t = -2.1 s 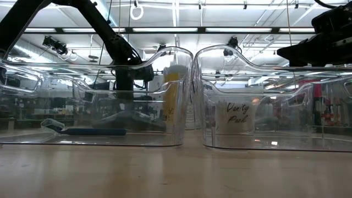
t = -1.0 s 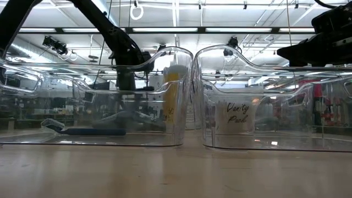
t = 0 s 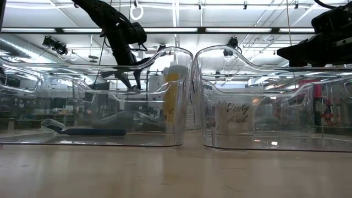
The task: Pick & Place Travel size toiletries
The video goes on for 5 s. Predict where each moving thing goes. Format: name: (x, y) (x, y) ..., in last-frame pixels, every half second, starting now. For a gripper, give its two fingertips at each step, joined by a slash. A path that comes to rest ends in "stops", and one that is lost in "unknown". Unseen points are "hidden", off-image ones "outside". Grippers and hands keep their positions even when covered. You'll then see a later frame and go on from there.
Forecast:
dark green toiletry tube: (132, 93) (136, 87) (138, 74) (141, 61) (149, 50) (160, 36) (177, 17) (186, 13) (194, 16) stops
robot's left gripper: (132, 90)/(139, 88) (139, 89)/(145, 86) (142, 71)/(147, 68) (147, 58)/(152, 55) (154, 51)/(158, 47) (168, 34)/(171, 28) (183, 9)/(185, 2) (187, 6)/outside (194, 12)/(199, 4) (192, 13)/(197, 4) (191, 10)/(196, 2)
robot's right gripper: (278, 53)/(277, 54) (278, 53)/(277, 54) (278, 53)/(277, 54) (278, 53)/(277, 54) (278, 53)/(277, 54) (278, 53)/(277, 54) (278, 53)/(277, 54) (277, 54)/(277, 54) (276, 54)/(276, 54) (279, 43)/(278, 43) (272, 39)/(271, 40)

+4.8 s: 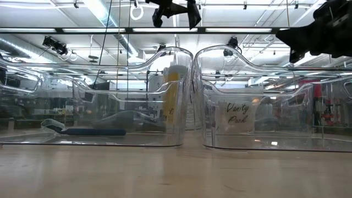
dark green toiletry tube: (194, 15) (196, 15) (196, 15) (196, 15) (195, 15) (196, 18) (197, 23) (197, 28) (197, 29) stops
robot's left gripper: (190, 10)/(195, 1) (193, 13)/(197, 4) (192, 10)/(197, 2) (192, 9)/(197, 1) (191, 9)/(196, 1) (191, 10)/(196, 2) (192, 16)/(198, 10) (196, 20)/(202, 13) stops
robot's right gripper: (276, 35)/(275, 36) (267, 38)/(267, 39) (254, 34)/(254, 34) (240, 26)/(240, 26) (225, 24)/(225, 25) (216, 21)/(219, 27) (210, 25)/(215, 36) (203, 22)/(209, 33) (195, 27)/(201, 38) (195, 32)/(198, 38) (196, 35)/(197, 38)

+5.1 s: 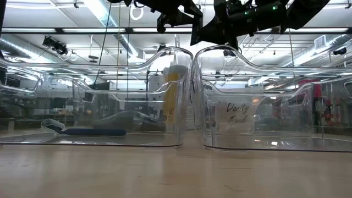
dark green toiletry tube: (196, 31) (196, 31) (196, 30) (196, 30) (198, 32) (198, 32) (200, 36) (205, 46) (212, 54) (230, 71) (241, 82)
robot's left gripper: (196, 21)/(202, 15) (196, 21)/(202, 15) (196, 20)/(203, 13) (195, 21)/(204, 12) (190, 12)/(198, 3) (185, 9)/(193, 1) outside outside outside stops
robot's right gripper: (196, 35)/(197, 38) (196, 35)/(197, 37) (196, 36)/(197, 38) (196, 36)/(197, 38) (197, 36)/(197, 37) (199, 43)/(200, 44) (203, 39)/(203, 40) (209, 55)/(210, 56) (218, 60)/(217, 61) (243, 80)/(242, 81) (261, 92)/(260, 93)

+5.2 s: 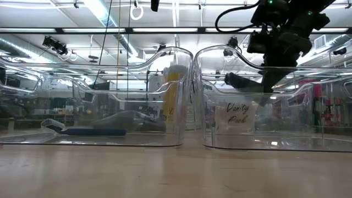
dark green toiletry tube: (244, 85) (243, 83) (241, 61) (257, 47) (273, 34) (286, 66) (299, 99) (332, 134) stops
robot's right gripper: (261, 93)/(260, 93) (258, 91)/(258, 91) (251, 68)/(250, 68) (273, 47)/(272, 47) (297, 52)/(296, 53) (310, 70)/(309, 71) (313, 67)/(306, 73) (297, 40)/(286, 52) (261, 24)/(256, 30) (233, 32)/(232, 34) (231, 32)/(231, 34)

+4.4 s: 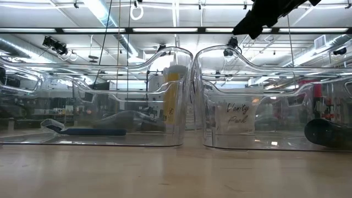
robot's left gripper: outside outside outside outside (14, 36)/(12, 34) outside outside outside outside outside outside
robot's right gripper: (235, 31)/(234, 33) (231, 32)/(231, 34) (231, 32)/(230, 33) (231, 32)/(231, 33) (231, 32)/(231, 34) (231, 32)/(230, 34) (231, 32)/(230, 34) (231, 33)/(230, 34) (231, 33)/(230, 34) (233, 42)/(233, 43) (234, 43)/(234, 45)

